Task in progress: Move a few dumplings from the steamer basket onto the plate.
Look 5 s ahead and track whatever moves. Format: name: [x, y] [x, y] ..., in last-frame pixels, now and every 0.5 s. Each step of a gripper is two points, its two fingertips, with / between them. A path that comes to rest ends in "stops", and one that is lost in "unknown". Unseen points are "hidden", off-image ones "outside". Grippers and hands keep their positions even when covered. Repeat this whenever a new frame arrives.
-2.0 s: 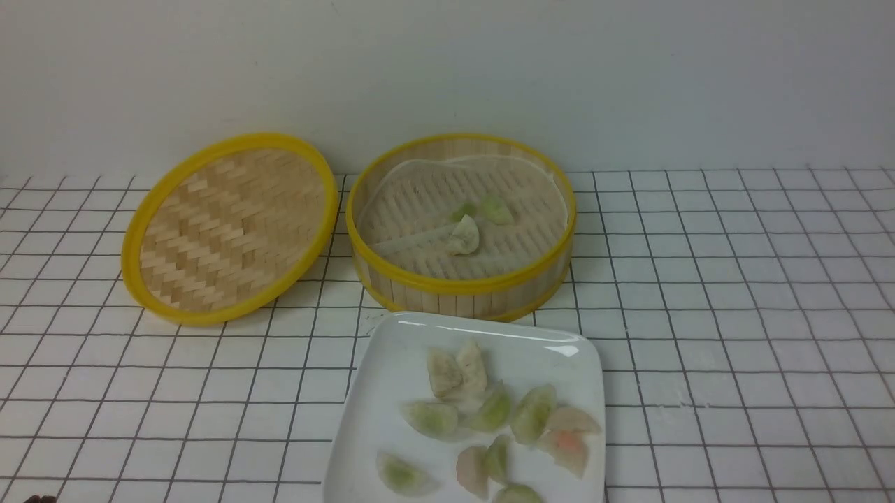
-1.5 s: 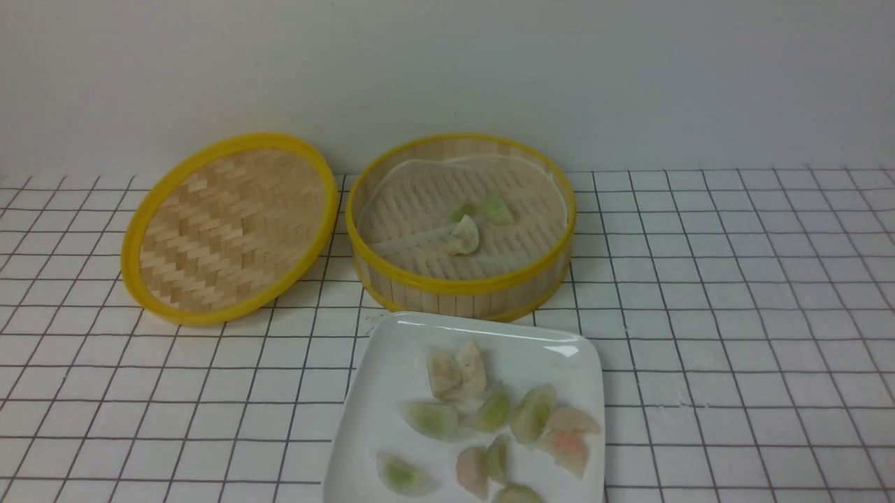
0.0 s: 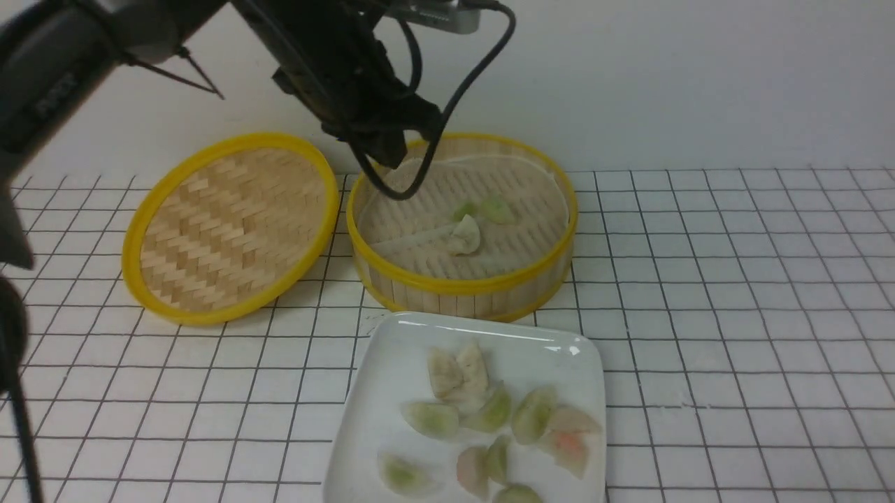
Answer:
white dumpling: [464, 235] [464, 234] [464, 233] [449, 229] [389, 248] [385, 368] [393, 381] stops
green dumpling: [464, 212] hidden hidden hidden [464, 212] [464, 212] [464, 212] hidden hidden [471, 208] [456, 102]
robot's left gripper: [397, 158]/[397, 158] [440, 219]/[456, 226] [448, 236]/[473, 251] [455, 169]/[472, 179] [387, 271]/[409, 280] [374, 348]/[406, 366] [407, 142]/[441, 156] [440, 188]/[457, 197] [456, 200]/[475, 214] [456, 195]/[467, 202] [466, 99]/[483, 103]

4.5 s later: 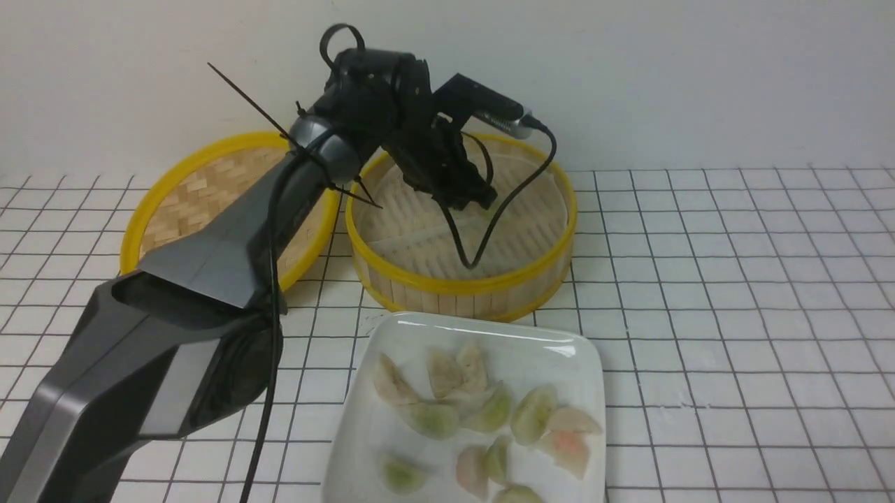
green dumpling: [471, 208] [456, 102] [455, 242] [454, 381] [453, 493] stops
robot's left gripper: [456, 195]/[467, 202] [466, 99]/[483, 103] [467, 439]/[482, 452] [448, 431]/[479, 461] [440, 273]/[440, 273] [330, 216]/[330, 216] [177, 180]/[177, 180] [21, 415]/[21, 415] outside stops

